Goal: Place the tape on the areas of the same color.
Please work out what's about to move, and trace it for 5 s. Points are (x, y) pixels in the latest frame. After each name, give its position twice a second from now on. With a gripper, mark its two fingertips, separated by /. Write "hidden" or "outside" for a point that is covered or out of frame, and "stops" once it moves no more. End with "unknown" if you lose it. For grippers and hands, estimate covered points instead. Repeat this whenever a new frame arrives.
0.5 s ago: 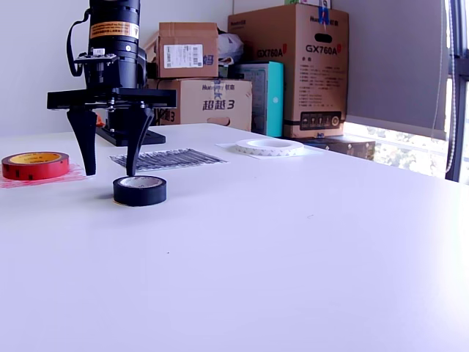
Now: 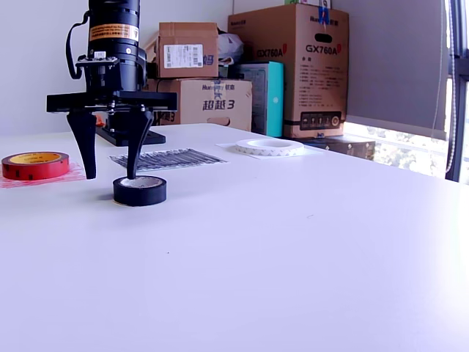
black tape roll: (140, 191) (136, 190) (133, 189) (132, 176) (191, 121) (193, 98) (165, 123) (162, 133) (161, 137) (161, 141) (159, 152)
black robot gripper: (91, 178)/(131, 179) (97, 183)/(125, 183) (102, 188)/(119, 188) (103, 175)/(117, 175) (166, 121)/(177, 121) (170, 100)/(180, 100) (143, 123)/(153, 123) (141, 133)/(151, 133) (141, 137)/(151, 137) (141, 141)/(152, 141) (137, 142)/(158, 142)

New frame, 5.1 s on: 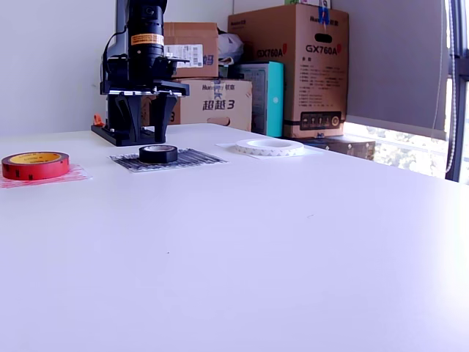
black robot gripper: (136, 142)/(159, 142) (154, 103)/(171, 101) (172, 64)/(183, 60) (179, 35)/(188, 28) (166, 37)/(178, 27) (162, 36)/(180, 27) (163, 27)/(183, 20) (163, 19)/(184, 14) (159, 12)/(179, 8) (154, 5)/(174, 3) (150, 18)/(171, 17)

